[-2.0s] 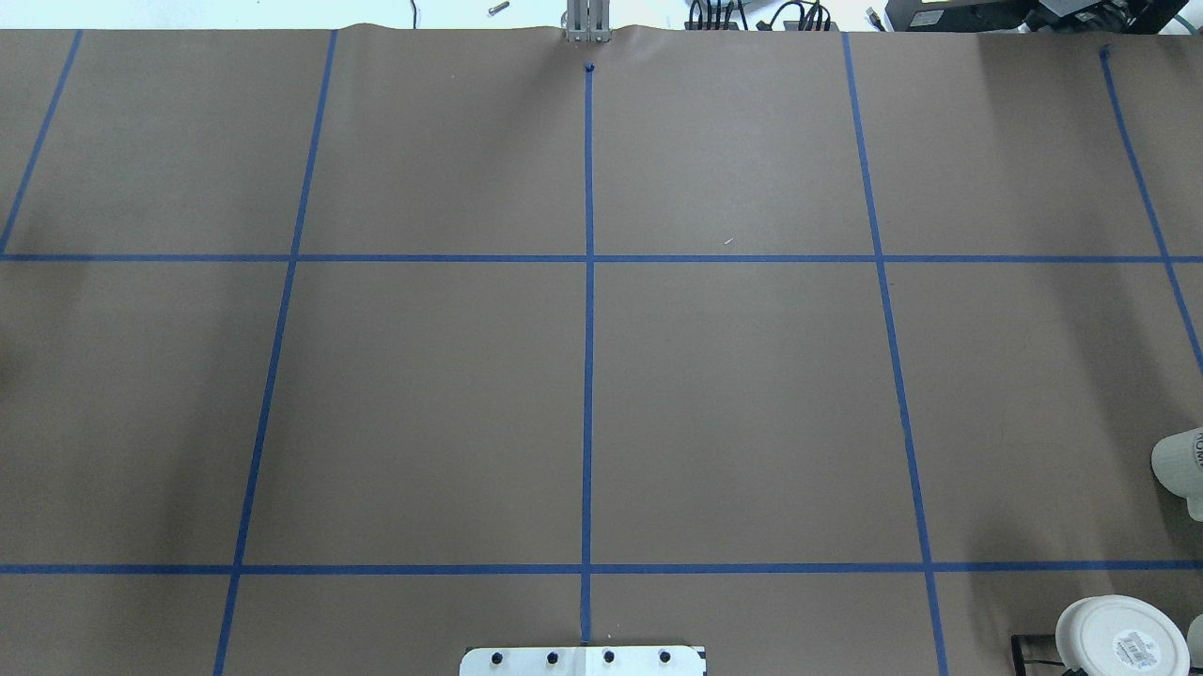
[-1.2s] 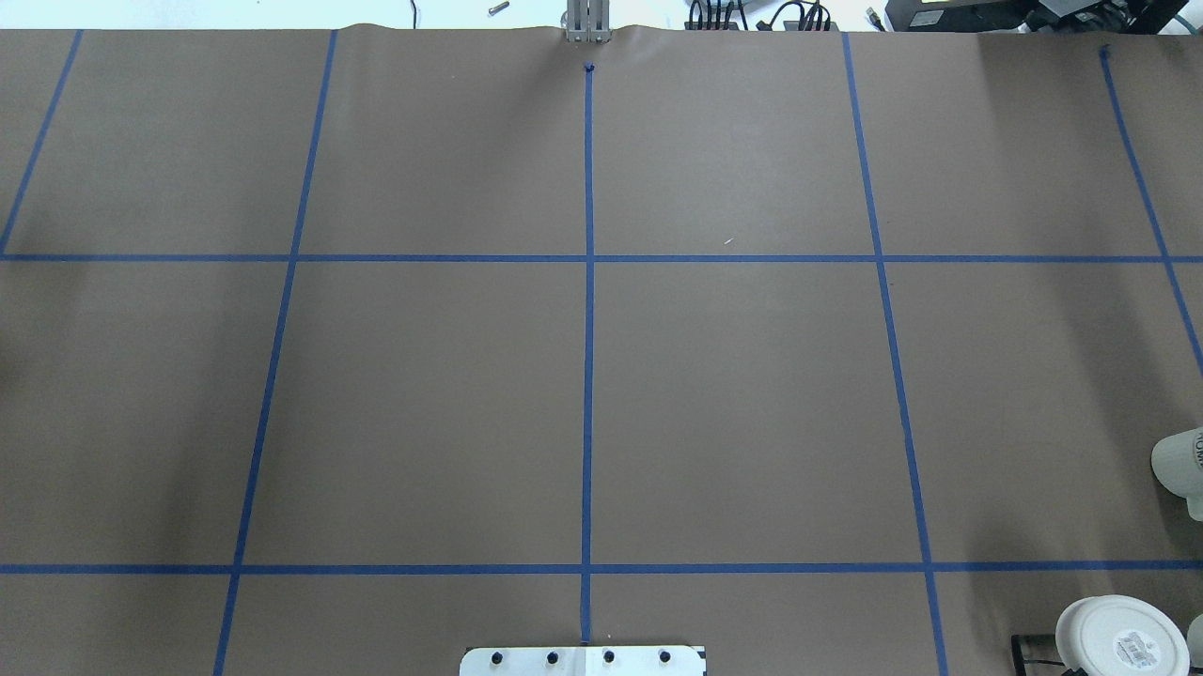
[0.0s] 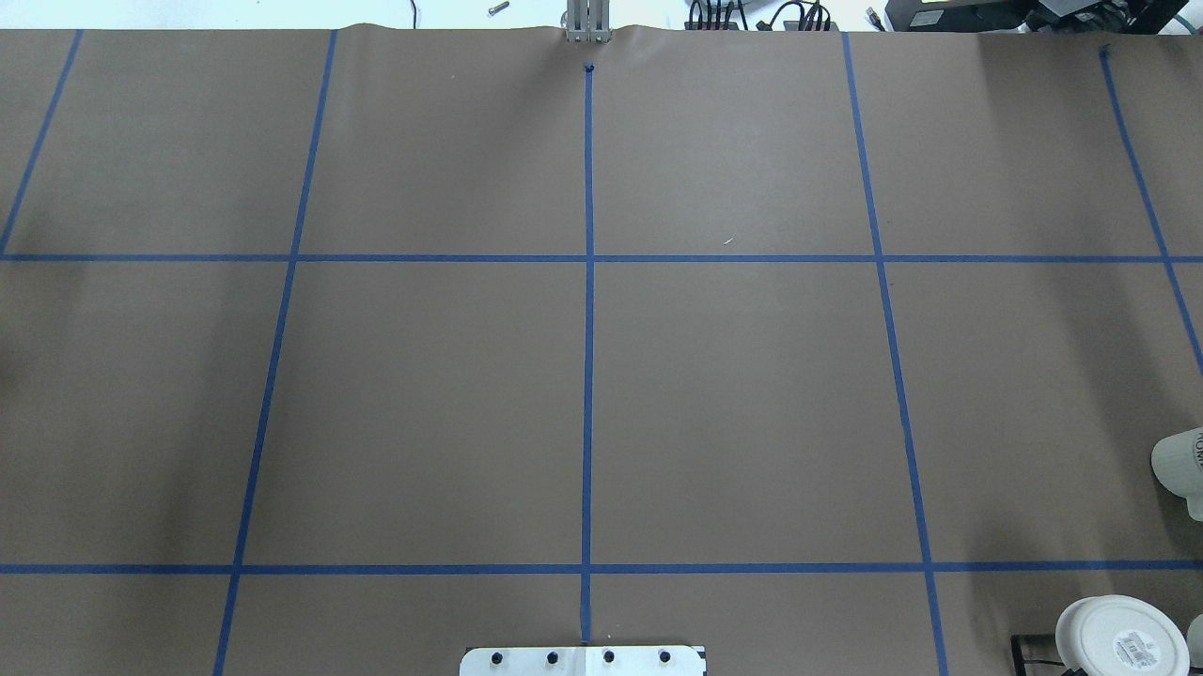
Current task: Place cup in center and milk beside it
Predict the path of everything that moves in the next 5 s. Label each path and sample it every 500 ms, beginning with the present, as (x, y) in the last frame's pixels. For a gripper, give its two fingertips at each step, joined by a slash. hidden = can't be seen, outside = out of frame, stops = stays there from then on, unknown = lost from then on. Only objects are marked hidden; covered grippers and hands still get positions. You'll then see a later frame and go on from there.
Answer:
white mug: (1188, 466) (1188, 466) (1188, 466) (1188, 466) (1188, 466) (1188, 466) (1188, 466) (1187, 465) (1174, 434) (1113, 336) (961, 212)
robot's right gripper: outside outside outside outside outside outside outside outside outside (1191, 338)/(1194, 338) (984, 198)/(988, 198)

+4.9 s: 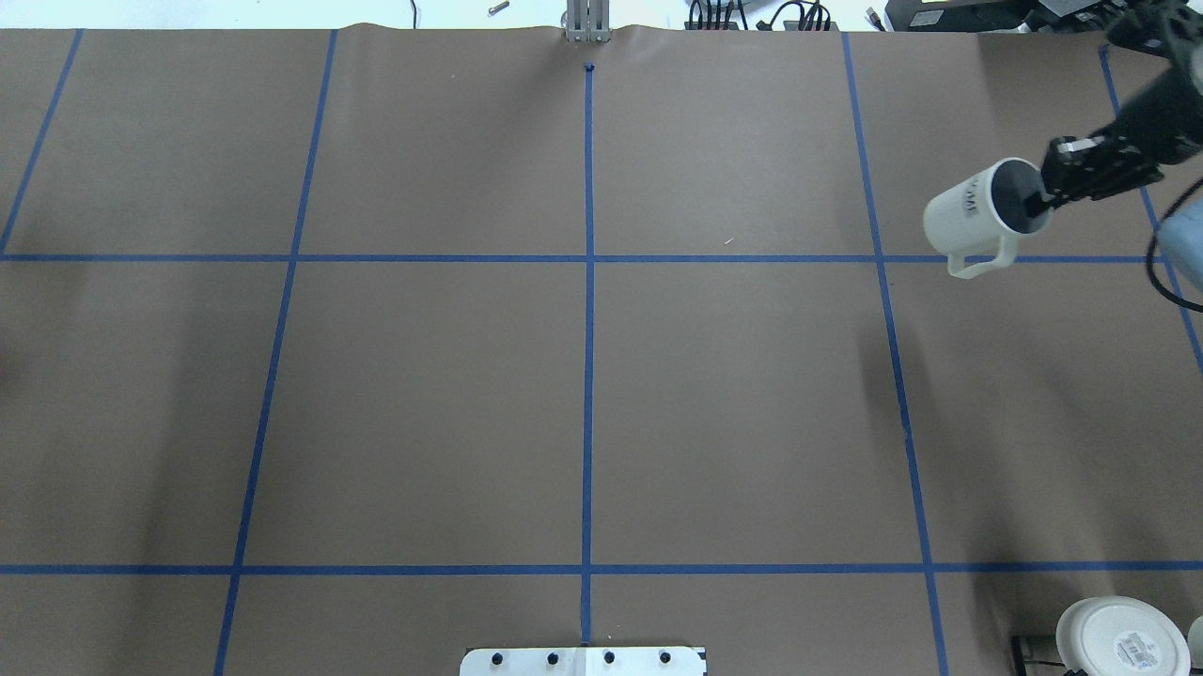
white mug: (985, 212) (851, 212) (717, 211) (619, 216) (616, 237) stops
robot's right gripper: (1029, 213)/(1032, 214) (794, 179)/(797, 180) (677, 209)/(680, 210) (646, 232)/(649, 233) (628, 250)/(646, 258) (621, 192)/(686, 223) (700, 150)/(768, 184) (794, 116)/(863, 149) (890, 106)/(967, 126) (930, 119)/(1009, 130) (928, 122)/(1007, 133)

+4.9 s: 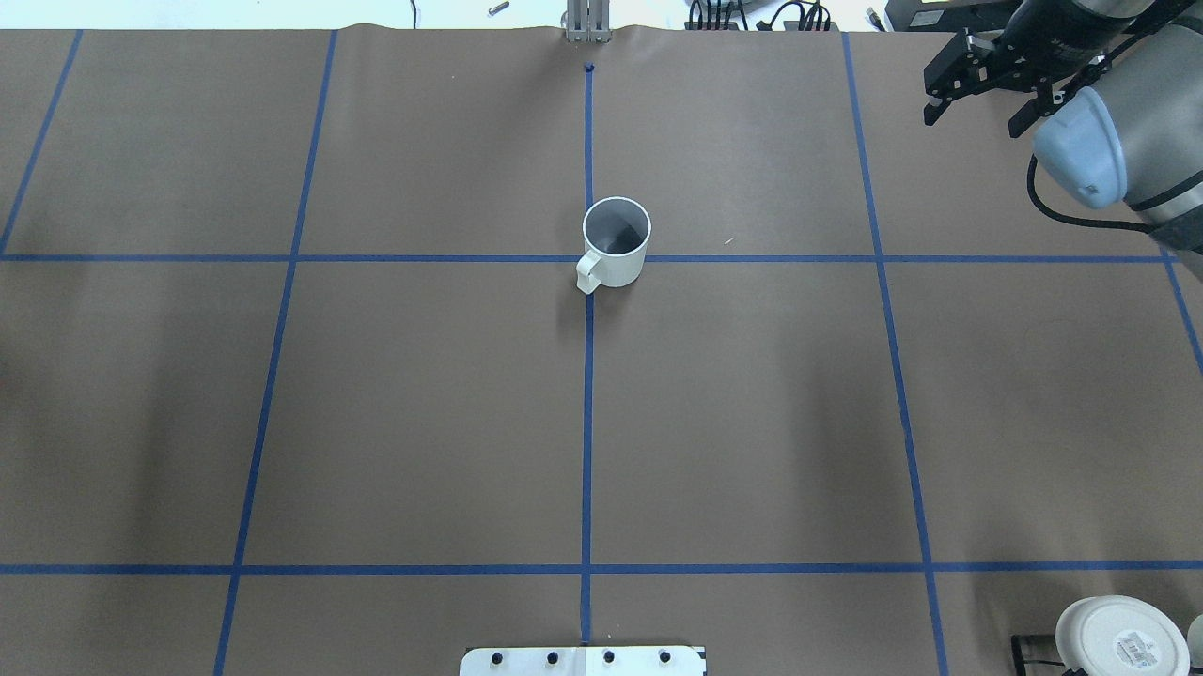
blue and white milk carton: hidden hidden hidden hidden hidden (8, 190) (157, 164) (361, 204) (492, 223) (523, 214) (531, 232)
robot's left gripper: outside outside outside outside outside outside (83, 107)/(120, 111) (323, 167)/(361, 166) (464, 190)/(503, 186) (494, 182)/(532, 177) (504, 204)/(542, 201)
robot's right gripper: (929, 121)/(1008, 132) (919, 131)/(999, 140) (915, 137)/(994, 145) (915, 136)/(994, 145) (935, 152)/(1015, 160) (1009, 192)/(1091, 199) (1124, 230)/outside (1179, 249)/outside stops

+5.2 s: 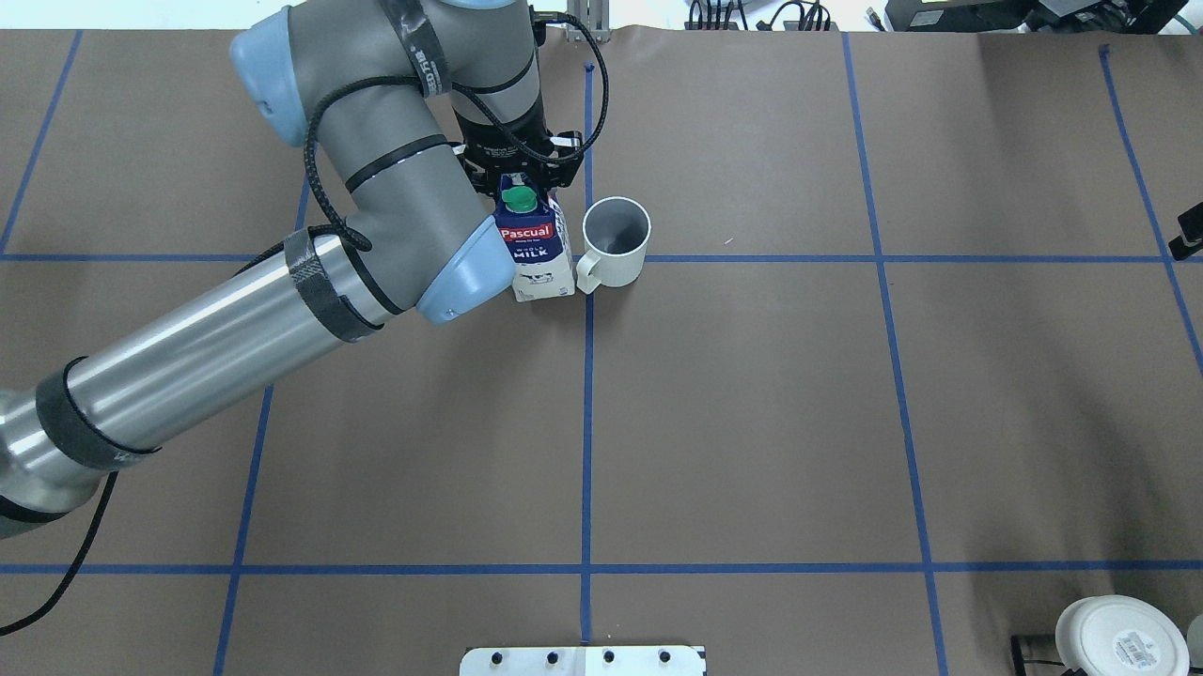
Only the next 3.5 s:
robot's left gripper: (508, 208)/(545, 204) (518, 221)/(558, 215) (487, 200)/(565, 191) (323, 172)/(409, 173) (71, 183)/(154, 195) outside outside outside
robot's right gripper: (1182, 254)/outside (1177, 252)/outside (1179, 252)/outside (1182, 250)/outside outside outside outside outside

